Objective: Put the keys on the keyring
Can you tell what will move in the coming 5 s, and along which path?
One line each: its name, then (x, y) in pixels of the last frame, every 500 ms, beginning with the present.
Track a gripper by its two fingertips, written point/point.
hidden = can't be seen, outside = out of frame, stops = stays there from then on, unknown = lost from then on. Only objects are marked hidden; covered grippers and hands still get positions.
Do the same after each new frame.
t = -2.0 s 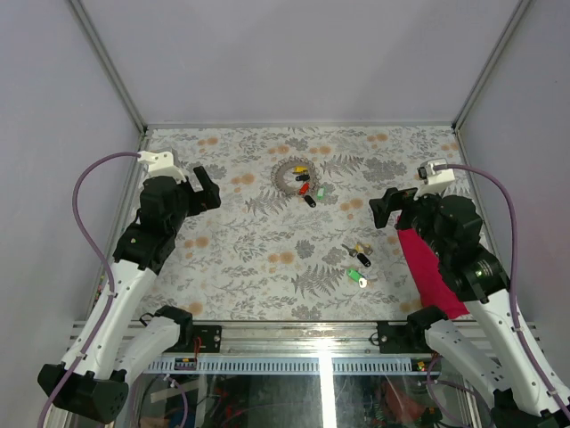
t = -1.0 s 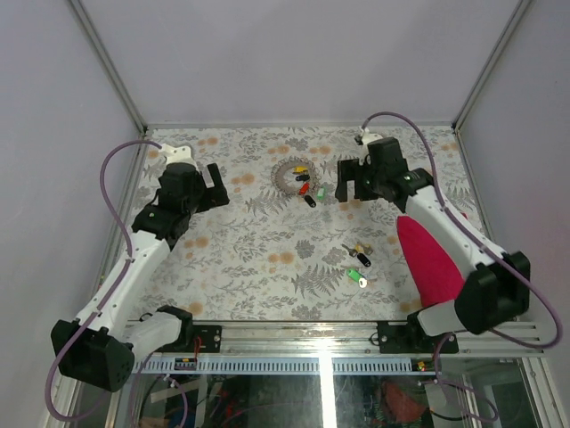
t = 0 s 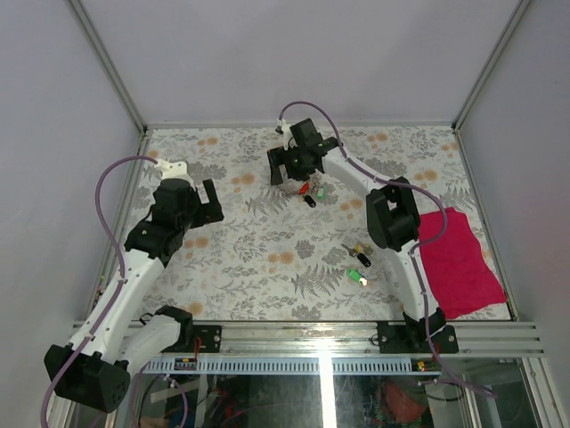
large metal keyring with tagged keys: (295, 177) (295, 177) (295, 179) (296, 198) (301, 244) (303, 257) (303, 257) (303, 257) (303, 257) (304, 254) (312, 239)
robot's left gripper: (186, 212)/(218, 205) (184, 212)/(216, 205) (184, 212)/(216, 205) (185, 212)/(217, 205) (184, 212)/(216, 204) (191, 211)/(222, 202) (209, 215)/(238, 210) (212, 217)/(241, 214) (213, 217)/(241, 215) (213, 216)/(242, 214) (215, 201)/(244, 199)
robot's right gripper: (273, 184)/(295, 177) (270, 187)/(291, 180) (269, 189)/(289, 182) (276, 221)/(293, 211) (289, 270)/(306, 258) (301, 245)/(322, 235) (329, 253)/(345, 252) (326, 263)/(336, 265) (323, 265)/(331, 268) (327, 263)/(327, 263) (335, 229)/(335, 229)

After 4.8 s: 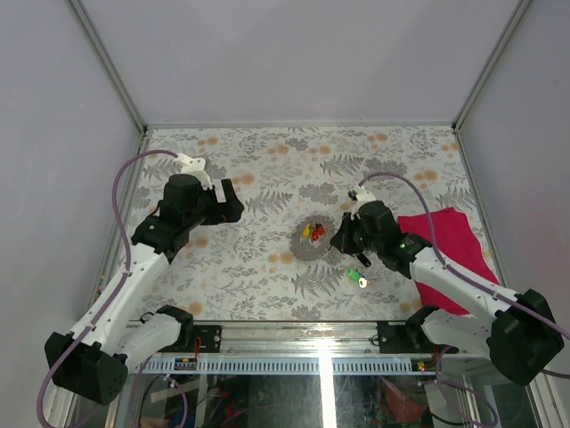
large metal keyring with tagged keys: (313, 238) (309, 240) (308, 231) (300, 240) (298, 237) (297, 234) (297, 232) (281, 231) (279, 228) (285, 241) (290, 248)
robot's left gripper: (214, 208)/(243, 206) (222, 200)/(249, 201) (249, 215)/(274, 227) (263, 214)/(286, 235) (274, 212)/(295, 237) (289, 227)/(301, 245) (292, 230)/(293, 231) (278, 231)/(279, 233) (283, 223)/(284, 224) (286, 237)/(287, 238) (289, 247)/(290, 248)
robot's right gripper: (333, 242)/(333, 242) (328, 217)/(328, 217) (315, 215)/(315, 215) (309, 215)/(309, 215) (306, 216)/(306, 216) (304, 213)/(304, 213) (305, 211)/(305, 211) (328, 208)/(345, 203) (354, 224)/(375, 221) (335, 242)/(354, 230) (326, 246)/(338, 226)

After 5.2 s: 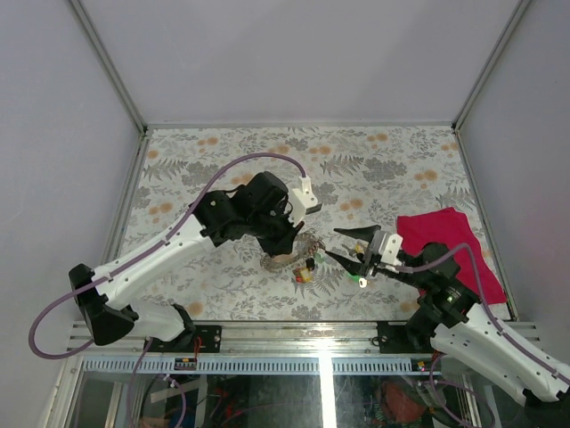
large metal keyring with tagged keys: (292, 251) (293, 250) (291, 250) (291, 250) (290, 250) (289, 251) (288, 253) (288, 257) (288, 257) (284, 240) (279, 232)
robot's left gripper: (290, 249)/(291, 250) (292, 246)/(293, 247) (292, 246)/(293, 248) (292, 248)/(293, 249) (292, 249)/(293, 250) (292, 248)/(293, 250) (290, 250)/(291, 251) (291, 251)/(292, 253) (291, 253)/(292, 255) (283, 241)/(285, 243) (274, 233)/(276, 235)
robot's right gripper: (325, 251)/(333, 230) (317, 247)/(321, 230) (305, 247)/(308, 230) (304, 239)/(306, 228) (304, 234)/(305, 231) (303, 233)/(303, 231) (303, 234)/(303, 234) (306, 238)/(306, 238) (309, 242)/(310, 236) (323, 230)/(330, 219) (325, 226)/(336, 219)

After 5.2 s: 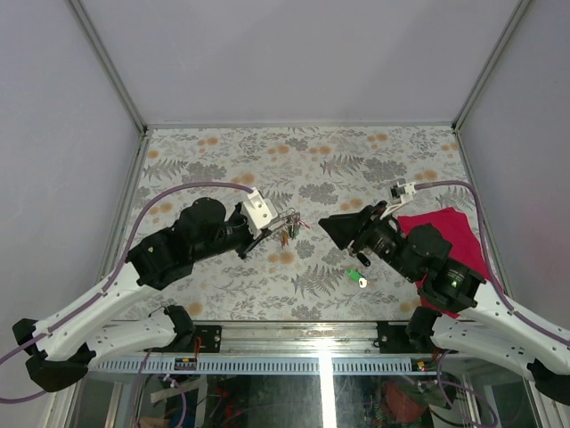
large metal keyring with tagged keys: (277, 228) (276, 214) (278, 209) (278, 209) (278, 209) (278, 209) (278, 211) (280, 213) (281, 212) (283, 209) (284, 207)
robot's left gripper: (271, 228)/(272, 231) (270, 210)/(271, 212) (270, 207)/(271, 210) (270, 207)/(271, 210) (270, 207)/(272, 210) (270, 207)/(271, 209) (273, 213)/(274, 215) (272, 215)/(274, 218) (273, 215)/(274, 217) stops
robot's right gripper: (320, 220)/(330, 217) (301, 208)/(308, 209) (285, 201)/(291, 204) (280, 201)/(285, 204) (280, 202)/(281, 203) (281, 202)/(281, 202) (282, 208)/(282, 208) (286, 211)/(286, 211) (282, 223)/(289, 213) (288, 212)/(292, 208) (284, 209)/(286, 208)

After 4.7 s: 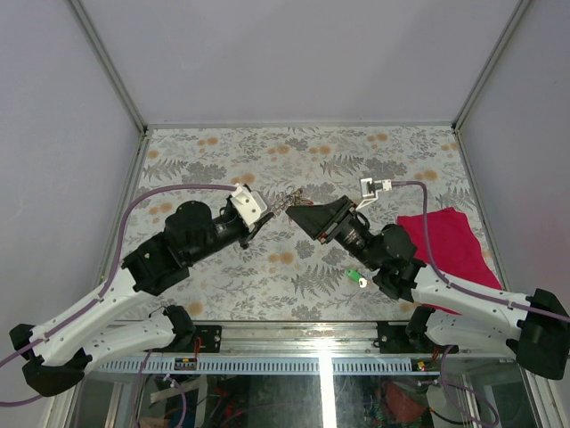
large metal keyring with tagged keys: (284, 207) (284, 207) (284, 207) (284, 207) (285, 213) (293, 229) (298, 243) (298, 252) (294, 259) (296, 262) (301, 260)
robot's left gripper: (273, 211)/(274, 213) (273, 210)/(275, 212) (273, 210)/(275, 212) (273, 210)/(275, 212) (277, 214)/(278, 216) (273, 214)/(280, 227) (268, 208)/(277, 223) (281, 207)/(289, 220) (290, 218)/(296, 231) (291, 226)/(294, 240) (297, 235)/(298, 243)
robot's right gripper: (288, 209)/(290, 207) (282, 209)/(284, 209) (280, 206)/(281, 205) (281, 205)/(281, 205) (286, 209)/(286, 209) (291, 223)/(291, 223) (301, 228)/(301, 228) (301, 235)/(301, 235) (304, 235)/(304, 235) (303, 239)/(303, 239) (301, 241)/(301, 241)

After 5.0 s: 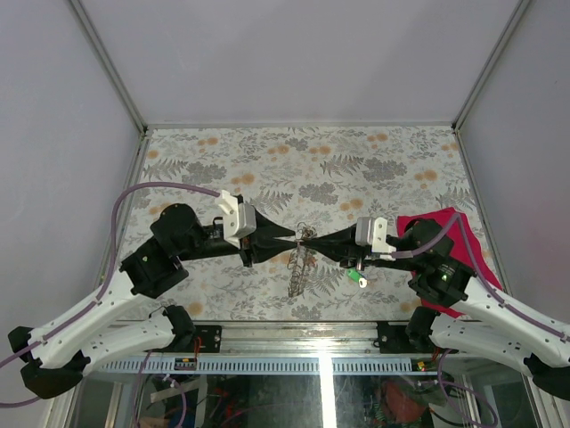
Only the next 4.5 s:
large metal keyring with tagged keys: (301, 259) (298, 268) (299, 264) (299, 268) (299, 266) (295, 265) (292, 265) (290, 264) stops
robot's right gripper: (301, 241)/(301, 241) (300, 242)/(300, 242) (300, 243)/(300, 243) (299, 246)/(299, 246) (300, 250)/(301, 243) (304, 253)/(305, 242) (299, 248)/(300, 237) (295, 246)/(295, 238) (291, 245)/(292, 239) (290, 239)/(290, 239)

